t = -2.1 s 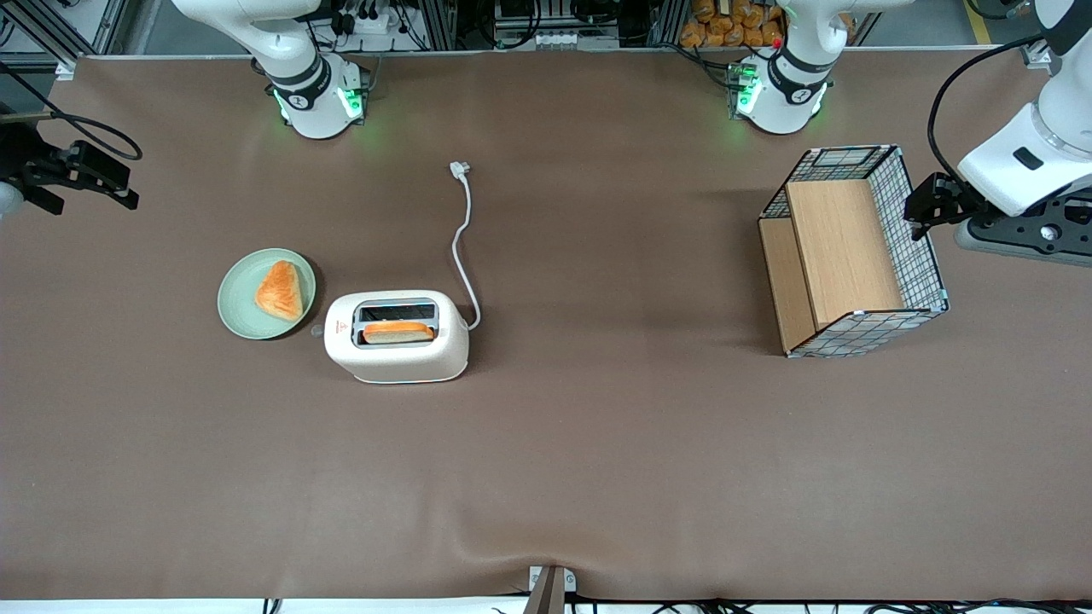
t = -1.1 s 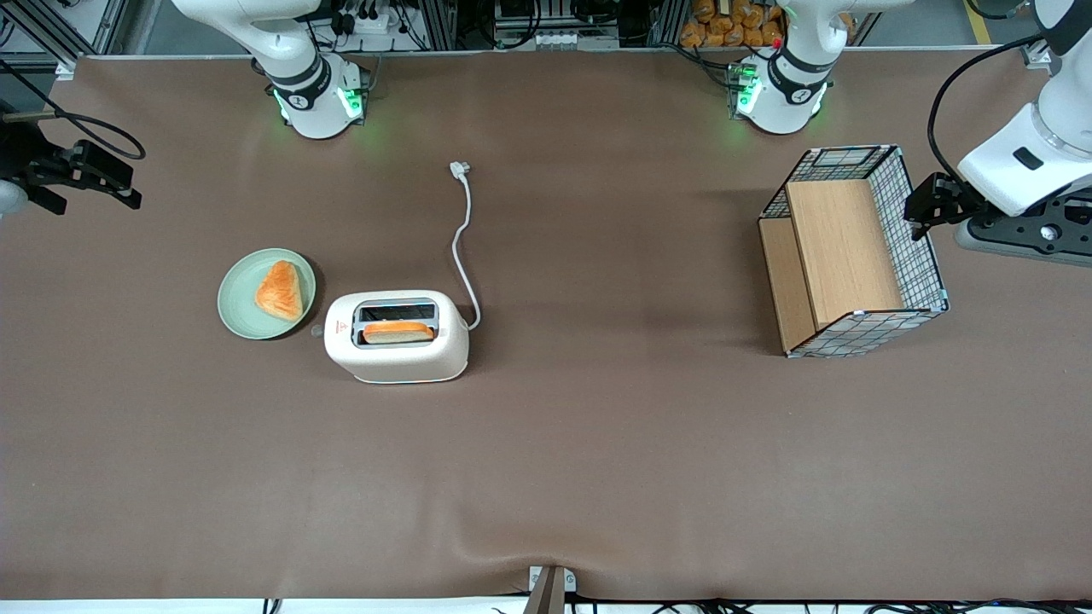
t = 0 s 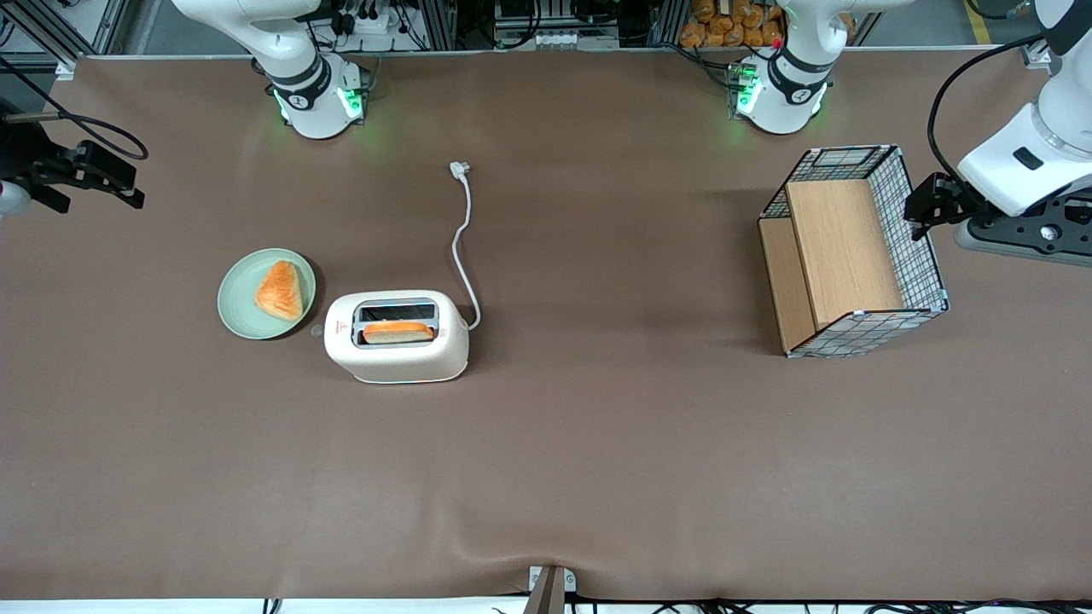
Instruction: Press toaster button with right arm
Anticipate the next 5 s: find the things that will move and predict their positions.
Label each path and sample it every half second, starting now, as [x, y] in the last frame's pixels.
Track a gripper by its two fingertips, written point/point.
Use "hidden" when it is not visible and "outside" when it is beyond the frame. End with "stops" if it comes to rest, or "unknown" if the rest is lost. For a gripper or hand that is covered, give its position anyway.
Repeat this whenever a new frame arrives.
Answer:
gripper: [72, 208]/[140, 203] [96, 221]/[161, 215] [179, 273]/[231, 266] [223, 299]/[269, 295] [253, 312]/[291, 310] [284, 318]/[296, 318] [306, 329]/[307, 329] [313, 328]/[313, 328] stops

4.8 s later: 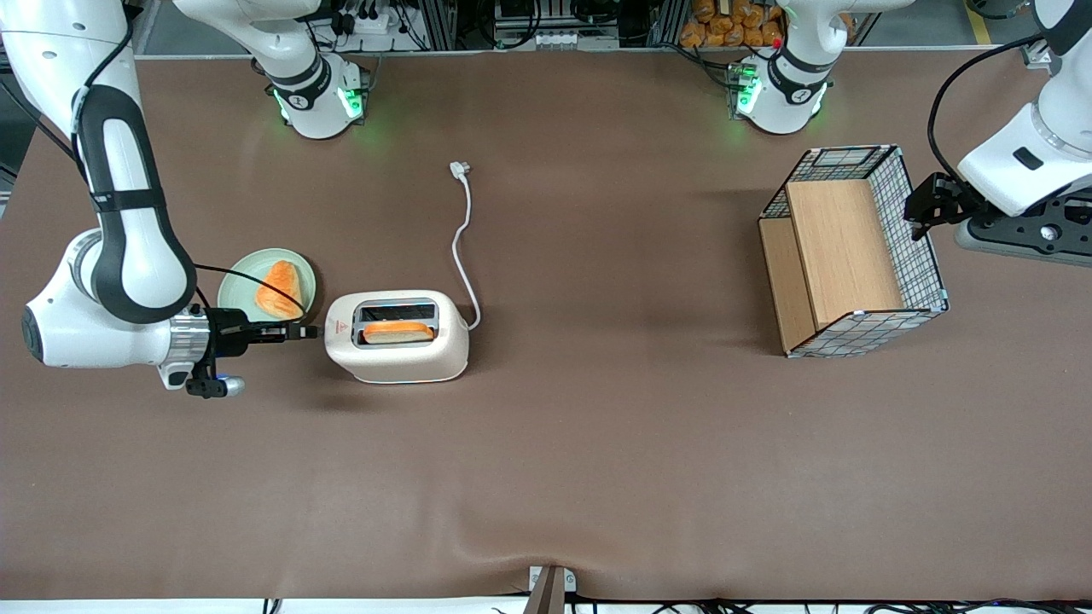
gripper: [316, 332]/[316, 332] [321, 330]/[321, 330] [322, 330]/[323, 330] [326, 333]/[326, 333] [330, 336]/[330, 336] [332, 338]/[333, 338] [331, 339]/[333, 339] [299, 331]/[314, 331] [241, 325]/[265, 321] [141, 286]/[182, 279] [97, 230]/[150, 224]

